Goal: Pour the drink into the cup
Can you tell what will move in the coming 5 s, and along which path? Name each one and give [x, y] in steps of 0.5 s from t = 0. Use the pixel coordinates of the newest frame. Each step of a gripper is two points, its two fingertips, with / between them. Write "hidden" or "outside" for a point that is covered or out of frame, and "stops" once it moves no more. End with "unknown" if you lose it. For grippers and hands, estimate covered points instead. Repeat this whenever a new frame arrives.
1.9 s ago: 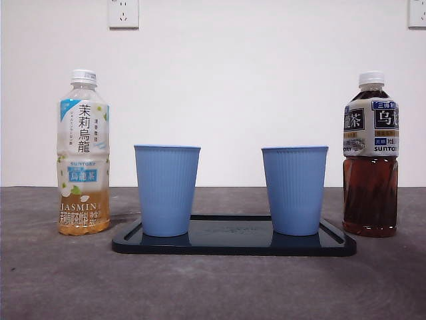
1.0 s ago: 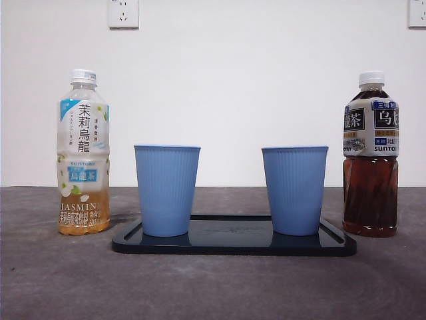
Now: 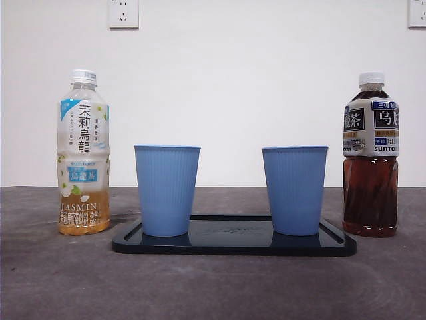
dark oolong tea bottle: [371, 157] [371, 157] [371, 157] [371, 157] [371, 157] [371, 157] [374, 157] [392, 124] [397, 62] [392, 78] [389, 100]
right gripper: outside outside outside [384, 122]/[422, 138] [350, 154]/[399, 167] [343, 169]/[392, 179] [348, 169]/[386, 176] [368, 138]/[403, 141] [400, 88]/[423, 79] [410, 102]/[425, 89] [413, 121]/[425, 106]

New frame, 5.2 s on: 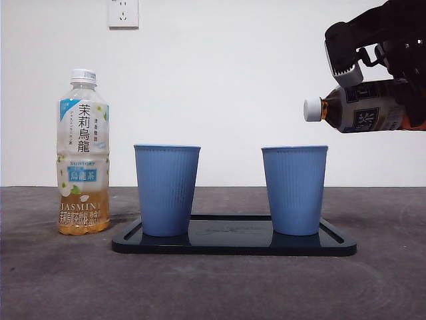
dark oolong tea bottle: [388, 105] [386, 106] [373, 95] [375, 104] [365, 142] [362, 156] [375, 157] stops
left gripper: outside outside outside outside outside outside outside outside [28, 74]/[1, 102] [82, 134]/[23, 154] [105, 164]/[47, 176]
right gripper: [413, 126]/[425, 111] [409, 128]/[424, 113] [376, 117]/[401, 109] [358, 119]/[390, 119] [343, 155]/[377, 156] [340, 168]/[375, 169] [340, 171]/[395, 171] [349, 169]/[402, 168] [382, 106]/[425, 110] outside outside

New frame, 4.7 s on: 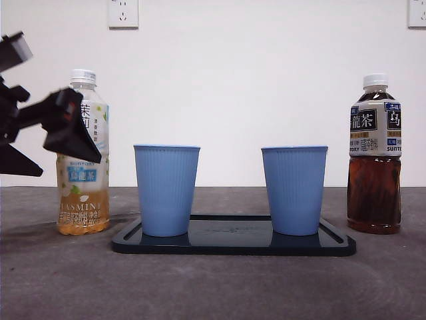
jasmine tea bottle: [83, 155] [83, 155] [83, 155] [81, 155] [74, 142] [61, 96] [39, 70] [39, 63] [46, 76] [61, 92] [60, 93]
left gripper: [100, 160]/[42, 173] [109, 168]/[52, 178] [114, 174]/[61, 181] [104, 174]/[68, 179] [95, 163]/[60, 165] [73, 120]/[41, 115] [35, 97]/[12, 85] [27, 88]/[9, 74] [26, 100]/[12, 85] [40, 115]/[26, 99] [39, 115]/[25, 100]
right gripper: outside outside outside outside [421, 1]/[425, 13] [421, 1]/[425, 13] [421, 2]/[425, 14] [421, 4]/[425, 16] [422, 8]/[425, 20] stops

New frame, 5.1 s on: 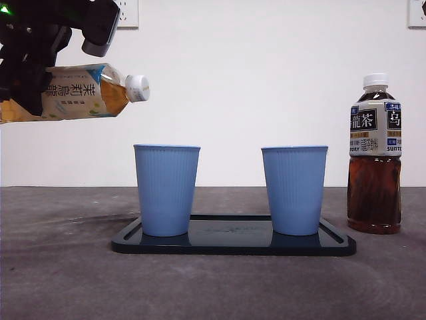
jasmine tea bottle: [60, 93] [61, 95] [62, 94] [68, 81] [60, 42] [54, 48] [68, 102] [78, 144] [80, 152] stops
left gripper: [39, 115]/[25, 100] [40, 116]/[25, 101] [41, 116]/[26, 101] [59, 103]/[37, 88] [72, 63]/[39, 58] [79, 69]/[41, 74] [92, 122]/[56, 130] [101, 162]/[66, 168] [102, 171]/[68, 176] [106, 173]/[67, 178] [107, 183]/[59, 188]

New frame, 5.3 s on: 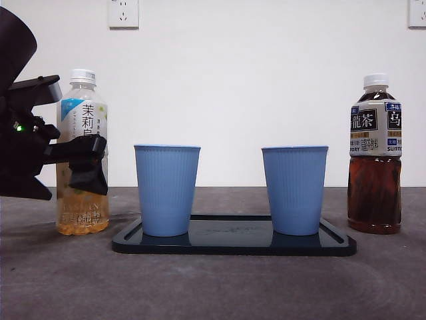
left gripper: [106, 193]/[51, 197] [93, 182]/[32, 186] [68, 143]/[3, 155] [58, 79]/[3, 112] [36, 54]/[2, 87] [23, 67]/[0, 93] [21, 69]/[0, 93] outside outside outside outside
right gripper: outside outside outside [414, 52]/[425, 69] [408, 79]/[425, 97] [420, 85]/[425, 102] stops

